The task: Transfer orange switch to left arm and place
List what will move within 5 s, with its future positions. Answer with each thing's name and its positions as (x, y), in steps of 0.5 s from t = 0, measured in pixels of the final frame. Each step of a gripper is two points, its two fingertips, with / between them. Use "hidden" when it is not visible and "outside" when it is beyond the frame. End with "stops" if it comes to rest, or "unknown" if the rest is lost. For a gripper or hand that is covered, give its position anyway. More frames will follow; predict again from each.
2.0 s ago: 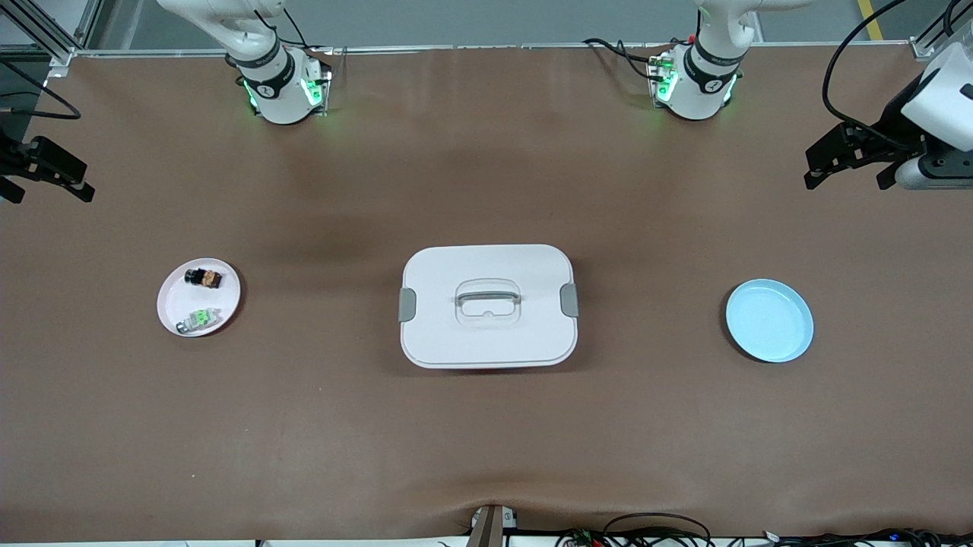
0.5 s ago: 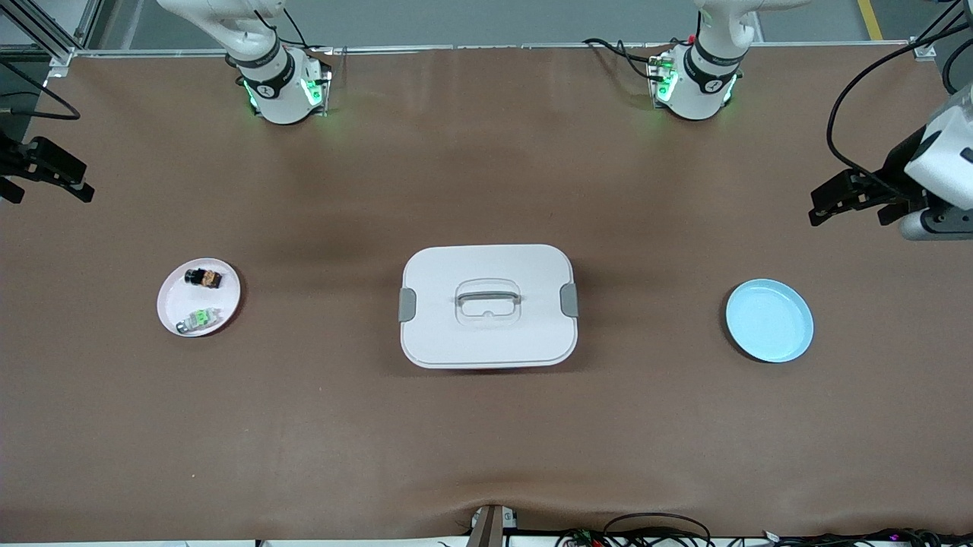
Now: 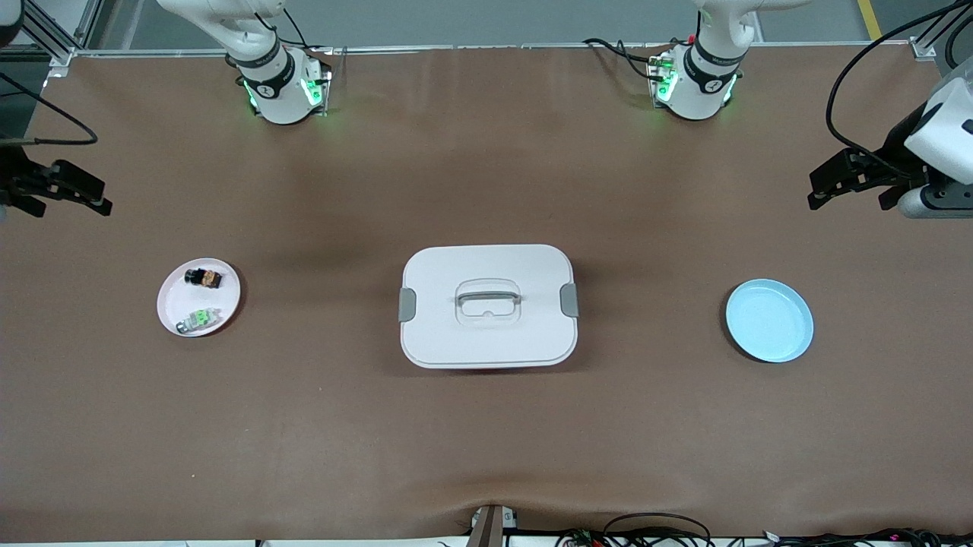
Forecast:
robot's left gripper: (812, 205)/(878, 205) (822, 201)/(889, 201) (835, 200)/(904, 200) (826, 195)/(893, 195) (825, 186)/(892, 186) (829, 185)/(896, 185) (824, 185)/(891, 184) (819, 185)/(886, 184) (812, 190)/(875, 190) stops
robot's right gripper: (46, 212)/(108, 210) (82, 241)/(136, 241) (111, 259)/(159, 261) (134, 271)/(178, 274) (157, 268)/(197, 272) (169, 273)/(207, 277) (176, 272)/(212, 277) (180, 271)/(216, 276) (180, 272)/(216, 277) (185, 274)/(216, 277) (188, 275)/(215, 279)

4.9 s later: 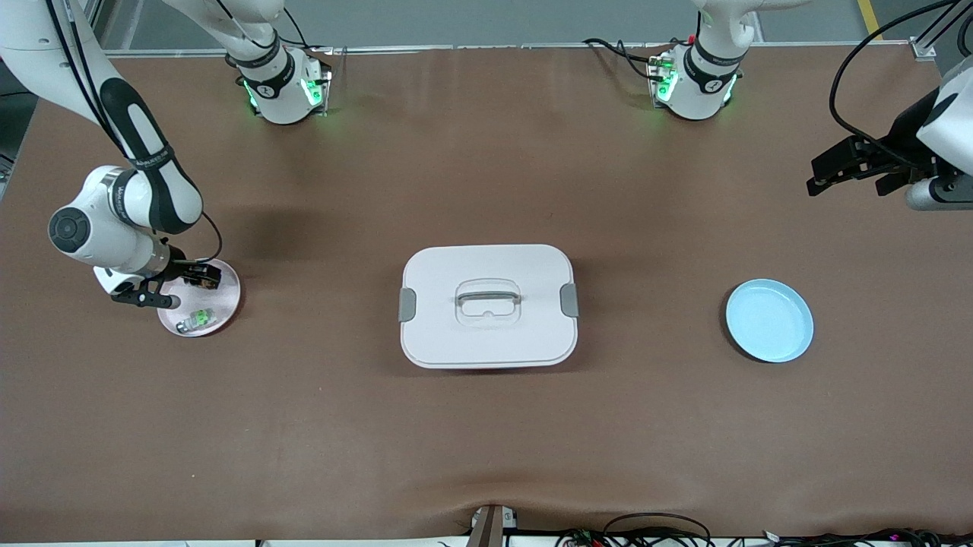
orange and black switch: (204, 278) (200, 277) (186, 261) (199, 246) (254, 232) (326, 216) (387, 207) (438, 205) (466, 204) (494, 204) (507, 204)
robot's left gripper: (811, 190)/(874, 190) (807, 189)/(870, 189) (806, 187)/(869, 188) (785, 172)/(843, 177) (741, 165)/(798, 176) (700, 163)/(749, 179) (630, 171)/(673, 181) (595, 172)/(629, 176) (549, 177)/(581, 180) (559, 175)/(584, 182) (546, 189)/(571, 196)
robot's right gripper: (187, 275)/(215, 278) (185, 277)/(213, 279) (164, 257)/(195, 259) (170, 240)/(203, 245) (232, 214)/(264, 226) (317, 188)/(346, 208) (388, 184)/(412, 209) (437, 186)/(455, 214) (484, 179)/(502, 209) (503, 181)/(520, 211) (502, 182)/(520, 212)

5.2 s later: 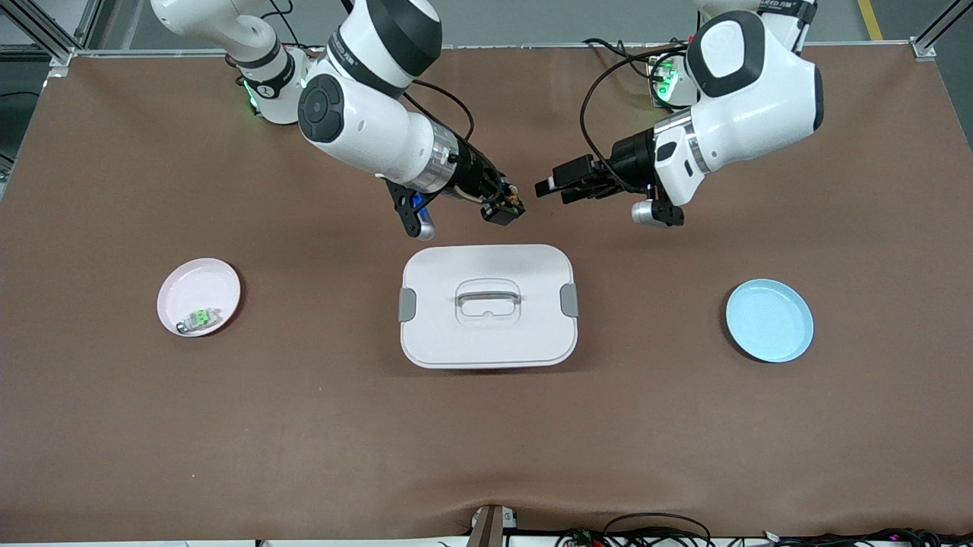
robot's left gripper: (536, 191)/(560, 198) (514, 192)/(535, 199) (505, 194)/(524, 200) (497, 195)/(514, 202) (497, 198)/(505, 202) (497, 199)/(506, 203) (499, 202)/(508, 206) (501, 205)/(510, 208) stops
robot's right gripper: (503, 182)/(520, 212) (503, 182)/(521, 211) (504, 182)/(521, 212) (504, 182)/(521, 212) (503, 183)/(521, 213) (503, 182)/(521, 213) (498, 178)/(521, 218) (485, 179)/(512, 216) (432, 172)/(466, 205) (349, 178)/(391, 201) (279, 197)/(328, 208)

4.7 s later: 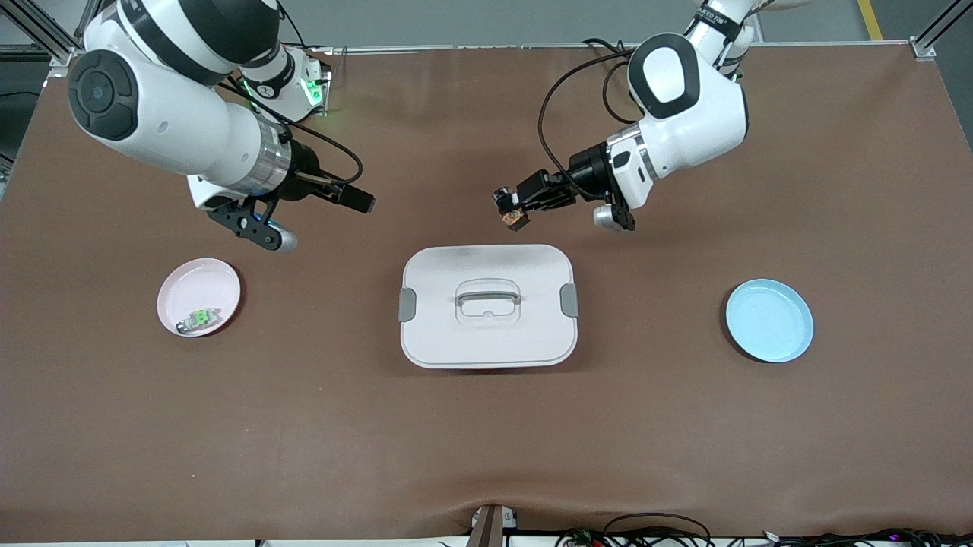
orange and black switch: (509, 208) (517, 216) (547, 228) (582, 239) (639, 255) (706, 283) (762, 299) (780, 313) (775, 320) stops
robot's left gripper: (501, 208)/(509, 211) (507, 214)/(517, 218) (538, 233)/(550, 239) (565, 231)/(579, 240) (637, 249)/(654, 258) (702, 276)/(718, 286) (765, 288)/(776, 302) (781, 306)/(788, 321) (780, 317)/(784, 331) (772, 319)/(776, 333) (767, 309)/(778, 341)
robot's right gripper: (327, 183)/(372, 204) (249, 202)/(299, 210) (163, 202)/(217, 201) (87, 202)/(139, 202) (51, 200)/(109, 200) (37, 198)/(97, 199) (35, 198)/(99, 199) (30, 197)/(94, 198) (20, 196)/(86, 198) stops

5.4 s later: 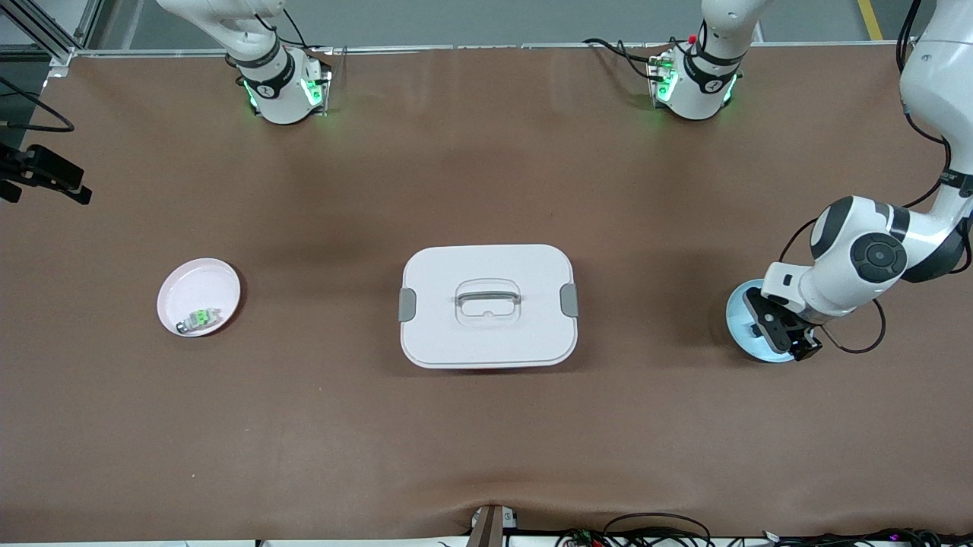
robot's left gripper: (761, 313)/(783, 351) (769, 326)/(805, 363) (774, 331)/(821, 365) (737, 324)/(792, 348) (711, 311)/(767, 330) (696, 298)/(757, 310) (778, 250)/(844, 252) (803, 181)/(871, 181) (819, 161)/(888, 162) (823, 164)/(891, 165) (832, 172)/(900, 172)

